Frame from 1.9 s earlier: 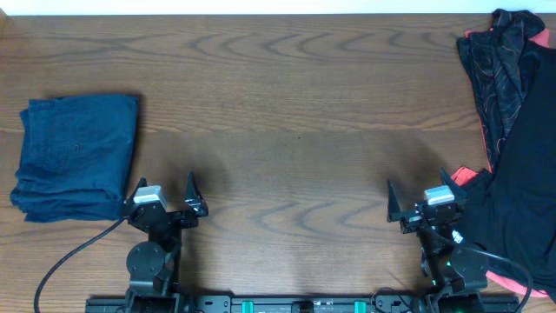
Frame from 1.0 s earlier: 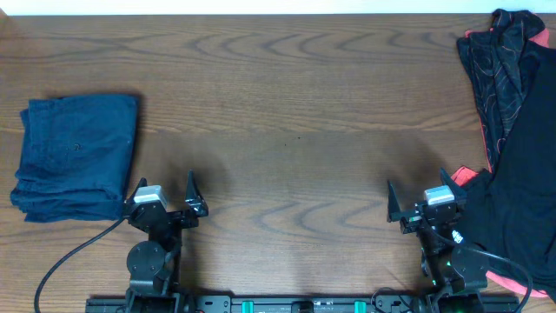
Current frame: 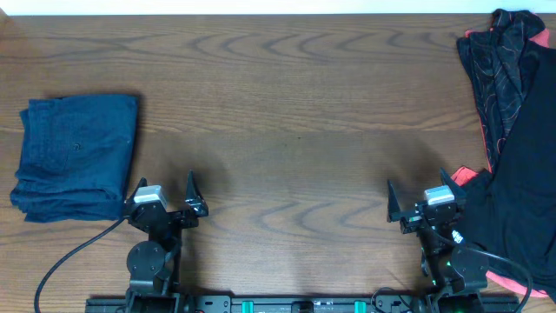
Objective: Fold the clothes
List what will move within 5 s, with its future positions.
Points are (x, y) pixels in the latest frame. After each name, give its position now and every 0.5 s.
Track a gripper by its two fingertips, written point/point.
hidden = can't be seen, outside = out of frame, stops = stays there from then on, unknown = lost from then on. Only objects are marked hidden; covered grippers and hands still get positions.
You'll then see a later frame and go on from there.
black t-shirt: (524, 183) (524, 183) (524, 183) (524, 183) (524, 183) (524, 183) (524, 183) (524, 183) (524, 183) (524, 183) (513, 168)
robot's left gripper: (145, 176)/(190, 172) (158, 187)/(200, 183) (156, 186)/(200, 182) (165, 185)/(208, 183) stops
robot's right gripper: (390, 181)/(438, 170) (399, 181)/(447, 177) (413, 178)/(461, 182) (429, 195)/(466, 205) (440, 204)/(472, 216) (433, 204)/(464, 216) (431, 204)/(461, 216) (432, 202)/(461, 214) (436, 202)/(459, 211) (447, 208)/(447, 208) (438, 149)/(438, 149)

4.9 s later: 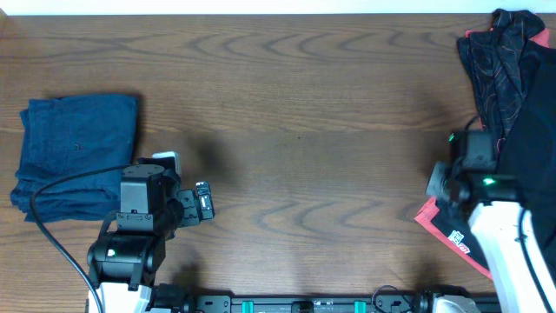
black t-shirt: (526, 174) (461, 143) (437, 137) (424, 141) (419, 143) (419, 143) (419, 143) (419, 143) (419, 143) (415, 143) (316, 134)
robot's left gripper: (165, 187)/(208, 184) (165, 187)/(208, 184) (165, 185)/(208, 183) (167, 168)/(208, 161) (215, 143)/(247, 133) (281, 158)/(308, 152) (312, 165)/(331, 161) (312, 164)/(325, 161) (314, 163)/(326, 160) (316, 165)/(317, 164) (182, 91)/(190, 87)
robot's right gripper: (450, 175)/(450, 175) (323, 122)/(323, 122) (275, 109)/(281, 104) (326, 112)/(367, 102) (413, 123)/(461, 134) (420, 125)/(468, 140) (420, 131)/(467, 146) (420, 132)/(467, 147) (421, 132)/(469, 147) (422, 132)/(469, 147) (427, 132)/(475, 148)

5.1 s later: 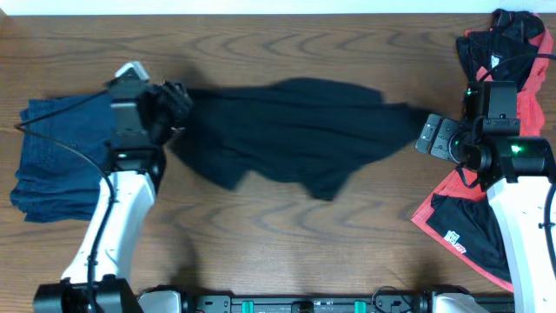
black t-shirt: (291, 132) (265, 130) (265, 130) (263, 130) (260, 132) (260, 136) (259, 140) (259, 143) stops
robot's left gripper: (162, 95)/(184, 81) (217, 178)/(248, 161) (256, 190)/(276, 184) (285, 198)/(308, 194) (299, 198)/(300, 197) (256, 201)/(257, 201) (229, 210)/(230, 210) (225, 217)/(226, 217) (222, 216)/(223, 216) (222, 216)/(223, 216) (215, 230)/(216, 230)
robot's right gripper: (427, 132)/(475, 148) (427, 132)/(475, 149) (415, 132)/(461, 145) (390, 129)/(429, 135) (395, 131)/(407, 132) (432, 132)/(432, 132) (408, 151)/(422, 155) (370, 176)/(395, 179) (361, 183)/(383, 187) (367, 193)/(367, 193) (409, 162)/(409, 162)

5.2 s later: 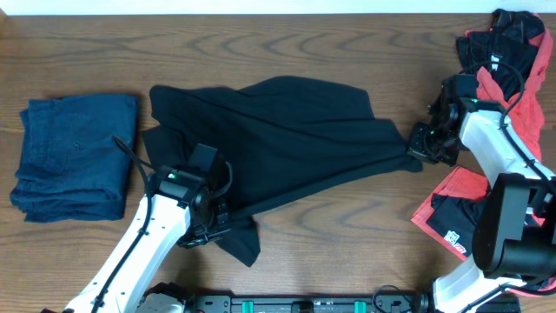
black t-shirt: (266, 150) (273, 153) (280, 156) (281, 156) (281, 156) (286, 152) (298, 149) (308, 164) (303, 136) (300, 45) (304, 65)
robot's left gripper: (215, 232)/(216, 231) (206, 254)/(240, 248) (223, 244)/(253, 234) (237, 247)/(262, 235) (243, 239)/(260, 227) (246, 228)/(247, 228) (210, 172)/(210, 172) (151, 143)/(152, 143) (170, 56)/(171, 55) outside (192, 101)/(193, 101)
robot's right gripper: (417, 156)/(417, 156) (433, 157)/(433, 157) (435, 158)/(435, 158) (434, 160)/(434, 160) (434, 163)/(434, 163) (432, 164)/(432, 164) (440, 147)/(440, 147) (486, 123)/(486, 123) (460, 58)/(460, 58) outside (465, 90)/(465, 90)

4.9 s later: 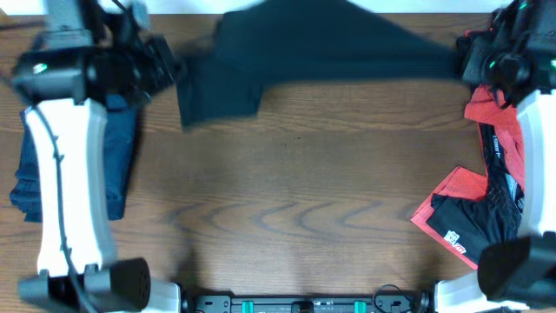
black t-shirt: (304, 54) (302, 123) (295, 139) (294, 121) stops
robot's left gripper: (188, 80)/(189, 79) (205, 200)/(206, 199) (209, 226)/(210, 225) (202, 165)/(203, 164) (205, 152)/(205, 152) (203, 143)/(204, 143) (198, 141)/(202, 138) (198, 157)/(207, 152) (203, 163)/(217, 157) (207, 157)/(207, 157) (193, 113)/(193, 113)
robot's right gripper: (473, 74)/(473, 74) (429, 180)/(429, 180) (438, 192)/(438, 192) (428, 146)/(428, 146) (424, 135)/(424, 135) (421, 132)/(421, 132) (417, 129)/(417, 129) (414, 120)/(415, 120) stops

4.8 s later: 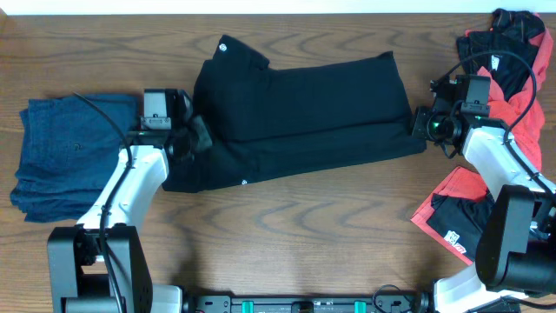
robot's left gripper: (205, 127)/(206, 126) (176, 121)/(194, 109) (239, 158)/(254, 152) (250, 159)/(264, 151) (256, 141)/(260, 138) (254, 136)/(255, 135) (254, 112)/(254, 112) (255, 137)/(255, 136) (258, 138)/(259, 137) (285, 143)/(290, 143) (295, 154)/(299, 154)

